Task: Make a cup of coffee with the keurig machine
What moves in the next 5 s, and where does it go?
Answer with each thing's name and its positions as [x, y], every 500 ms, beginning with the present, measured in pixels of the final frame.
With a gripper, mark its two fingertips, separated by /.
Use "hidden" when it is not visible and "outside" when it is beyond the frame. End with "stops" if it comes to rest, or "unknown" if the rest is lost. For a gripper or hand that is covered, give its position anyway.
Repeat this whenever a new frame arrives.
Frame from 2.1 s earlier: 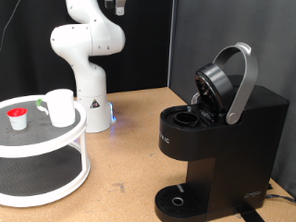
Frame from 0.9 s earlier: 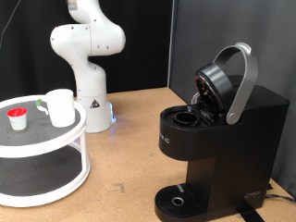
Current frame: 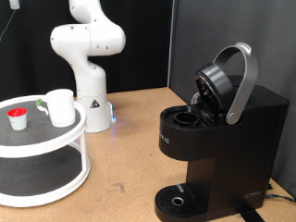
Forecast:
white coffee pod with red top: [18, 119] [18, 119] [18, 119] [18, 119] [18, 119] [18, 119] [18, 119] [18, 118] [18, 116] [18, 114] [21, 108]
robot gripper: [15, 9]/[20, 2] [18, 33]/[23, 24] [15, 66]/[20, 55] [18, 83]/[22, 71] [20, 105]/[24, 92] [19, 113]/[23, 99] [17, 118]/[22, 104] [16, 121]/[20, 108] [17, 119]/[20, 109] [17, 117]/[20, 109] [20, 110]/[23, 104]

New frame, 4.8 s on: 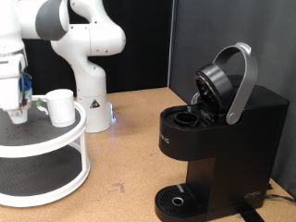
white coffee pod with red top: [18, 113] [26, 99] [33, 85] [40, 71] [61, 67] [83, 64] [108, 58] [134, 51] [161, 45] [165, 57] [167, 75]
robot gripper: [18, 116]/[20, 110] [25, 101]/[27, 95] [31, 86]/[35, 81] [38, 72]/[42, 67] [60, 69]/[63, 64] [81, 65]/[83, 61] [107, 59]/[108, 55] [135, 53]/[133, 48] [162, 46]/[158, 42] [167, 58]/[163, 53] [170, 76]/[166, 71]

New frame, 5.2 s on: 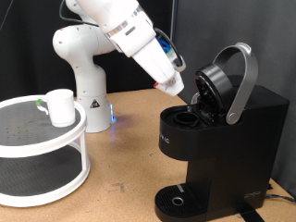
white coffee pod with red top: [170, 83] [176, 98] [181, 110] [183, 112] [184, 112] [184, 112] [185, 113] stops
robot gripper: [173, 84]/[168, 79] [178, 99]/[173, 94] [184, 112]/[179, 106] [187, 115]/[182, 109] [189, 114]/[184, 108] [190, 114]/[185, 108] [192, 116]/[185, 108] [198, 122]/[184, 106] [201, 115]/[184, 95] [198, 105]/[183, 88] [192, 101]/[181, 89]

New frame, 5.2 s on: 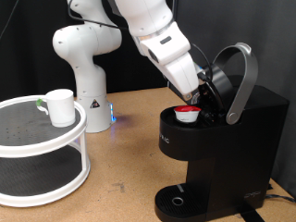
robot gripper: [189, 99]/[180, 89] [184, 107]/[179, 102] [181, 113]/[177, 109] [181, 116]/[177, 111] [182, 118]/[179, 114] [185, 118]/[181, 113] [184, 114]/[181, 110] [177, 100]/[174, 96] [173, 74]/[170, 71] [169, 50]/[166, 48] [187, 43]/[173, 37]

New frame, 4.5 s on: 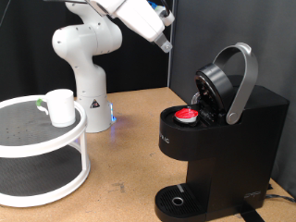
robot gripper: [169, 50]/[166, 48] [187, 43]/[173, 37] [208, 34]/[189, 28] [229, 24]/[205, 20] [248, 18]/[221, 14] [257, 24]/[234, 20] [266, 31]/[246, 27] [272, 36]/[256, 32] [264, 40]/[252, 36] [256, 43]/[247, 40] [247, 44]/[241, 42]

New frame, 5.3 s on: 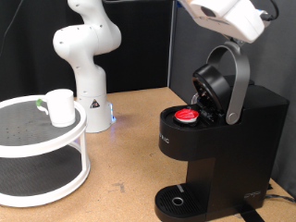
black coffee machine lid with silver handle: [222, 83] [213, 85] [206, 92] [199, 102] [198, 109] stops
robot gripper: [241, 44]/[235, 42] [219, 46]/[215, 44] [194, 58]/[190, 55] [175, 78]/[172, 74] [163, 108]/[160, 104] [160, 115]/[157, 111] [164, 100]/[161, 96] [170, 75]/[167, 71] [166, 75]/[162, 72] [132, 68]/[130, 63] [118, 73]/[128, 70]

